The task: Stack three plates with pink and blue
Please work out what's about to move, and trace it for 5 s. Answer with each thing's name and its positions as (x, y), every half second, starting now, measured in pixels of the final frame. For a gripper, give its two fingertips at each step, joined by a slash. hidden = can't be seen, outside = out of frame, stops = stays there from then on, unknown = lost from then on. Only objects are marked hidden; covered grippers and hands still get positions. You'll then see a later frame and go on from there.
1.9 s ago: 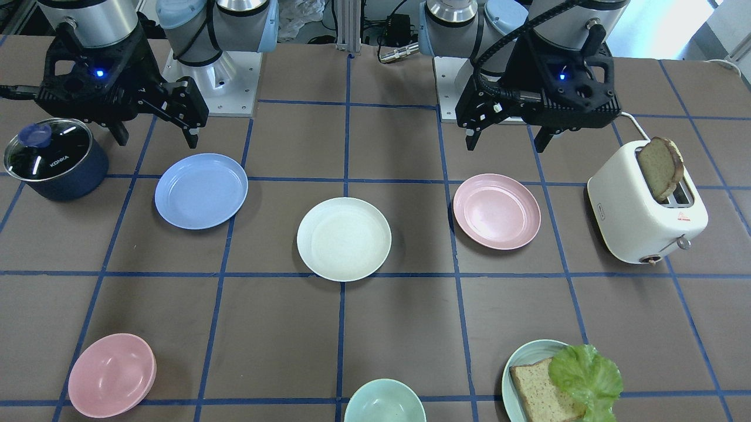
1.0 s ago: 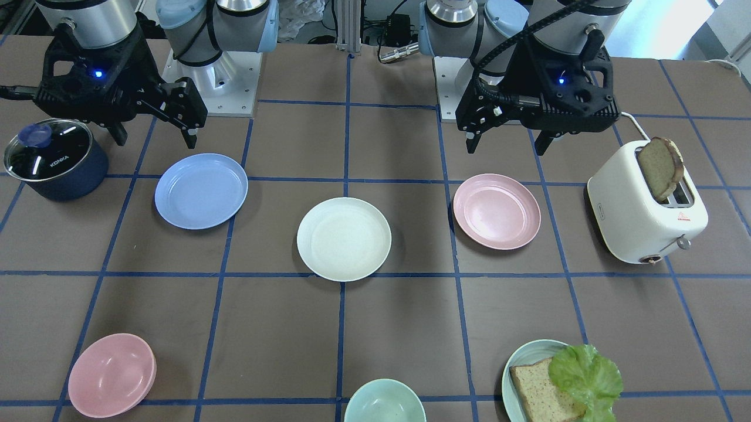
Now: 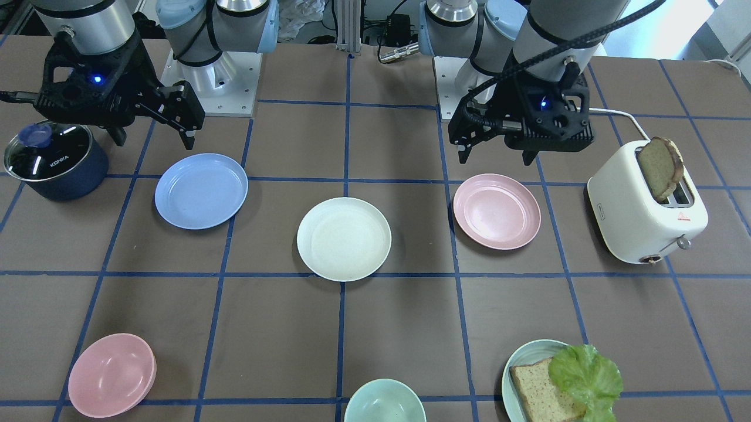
blue plate: (201, 190) (201, 190) (201, 190) (201, 190) (201, 190) (201, 190) (201, 190) (201, 190) (199, 190) (197, 190) (183, 191)
robot's left gripper: (524, 159)/(465, 158) (500, 196)/(450, 195) (489, 197)/(448, 198) (475, 192)/(445, 193) (468, 191)/(445, 191) (467, 192)/(444, 191) (464, 195)/(445, 194) (463, 200)/(444, 199) (461, 202)/(447, 201) (455, 207)/(453, 207) (460, 208)/(458, 207)
robot's right gripper: (190, 146)/(127, 143) (183, 148)/(122, 144) (171, 150)/(113, 145) (155, 161)/(104, 158) (154, 170)/(109, 166) (165, 176)/(124, 175) (170, 189)/(133, 191) (172, 188)/(142, 190) (168, 189)/(156, 190) (159, 189)/(157, 189) (143, 190)/(141, 190)

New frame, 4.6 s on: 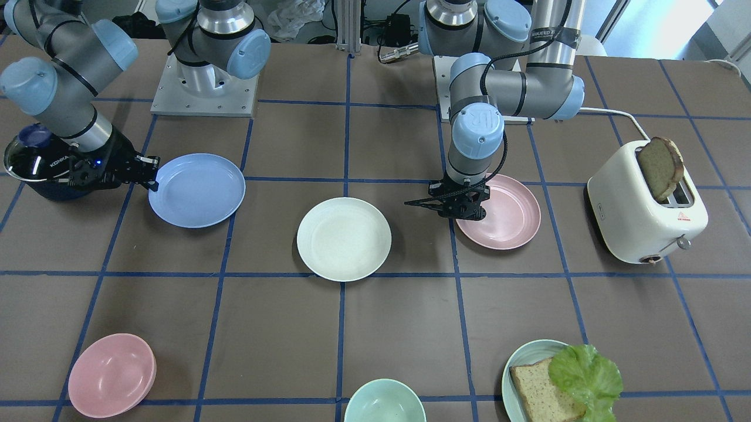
blue plate: (197, 190) (181, 191) (164, 192) (159, 193) (156, 194) stops
pink plate: (496, 211) (495, 216) (493, 222) (462, 222) (422, 220) (383, 221) (354, 226) (351, 226) (349, 227) (346, 230) (345, 233)
robot's left gripper: (456, 207)/(454, 207) (460, 208)/(458, 208) (448, 211)/(446, 211) (419, 210)/(417, 210) (375, 211)/(373, 210) (329, 218)/(327, 218) (310, 223)/(308, 223) (310, 223)/(308, 223) (307, 224)/(305, 224) stops
robot's right gripper: (157, 189)/(156, 189) (140, 190)/(138, 190) (115, 191)/(113, 191) (110, 191)/(108, 191) stops

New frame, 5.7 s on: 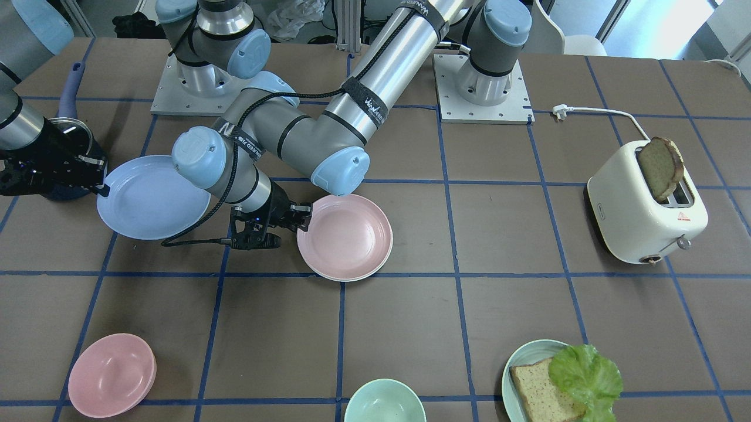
blue plate: (154, 197) (151, 198) (177, 205) (207, 213) (246, 220) (286, 226) (327, 233) (336, 234) (342, 235) stops
robot's left gripper: (308, 229)/(297, 230) (318, 224)/(279, 226) (334, 215)/(289, 219) (391, 207)/(337, 207) (453, 195)/(395, 188) (498, 178)/(439, 166) (524, 154)/(463, 140) (545, 145)/(483, 134) (552, 142)/(490, 133) (556, 137)/(494, 130) (558, 135)/(495, 129)
robot's right gripper: (108, 194)/(106, 195) (106, 194)/(104, 194) (120, 200)/(118, 200) (159, 207)/(157, 208) (213, 216)/(211, 216) (269, 225)/(268, 225) (285, 221)/(283, 221) (298, 218)/(296, 217) (296, 230)/(261, 226) (243, 222)/(190, 220) (210, 170)/(151, 168)

